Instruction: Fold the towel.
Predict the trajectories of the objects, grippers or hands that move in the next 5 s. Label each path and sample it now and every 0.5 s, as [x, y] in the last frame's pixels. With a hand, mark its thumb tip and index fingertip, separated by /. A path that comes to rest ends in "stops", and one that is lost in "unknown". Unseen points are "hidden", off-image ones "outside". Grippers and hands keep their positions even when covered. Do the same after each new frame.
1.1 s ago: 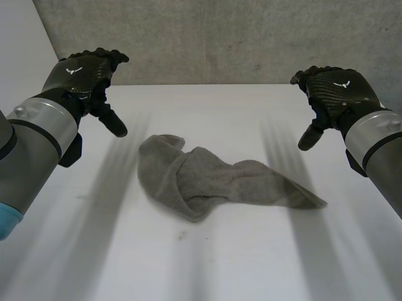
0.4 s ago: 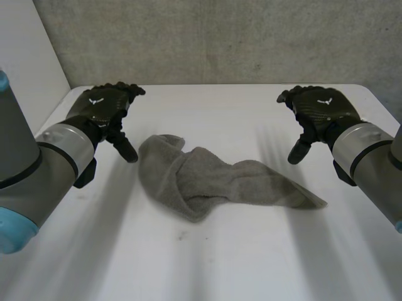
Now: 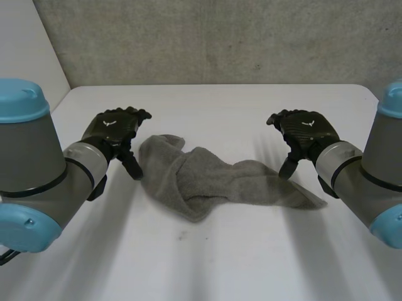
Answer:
gray towel: [212, 177] [212, 177] [212, 177] [212, 177] [212, 178] [209, 172] [201, 155] [206, 113] [220, 85] [226, 217] [222, 216]
left hand: [139, 177]/[151, 117] [133, 167]/[143, 105] [125, 153]/[133, 84] [129, 160]/[138, 96] [142, 184]/[153, 141] [139, 178]/[151, 153] [124, 135]/[136, 108] [119, 94]/[129, 63] [140, 97]/[150, 67] [190, 193]/[201, 161] [178, 189]/[187, 123]
right hand: [283, 176]/[268, 123] [287, 157]/[273, 98] [299, 137]/[284, 72] [296, 151]/[280, 89] [277, 184]/[263, 146] [273, 170]/[263, 152] [293, 118]/[281, 100] [310, 64]/[296, 47] [303, 42]/[292, 29] [287, 128]/[277, 108] [295, 152]/[276, 103]

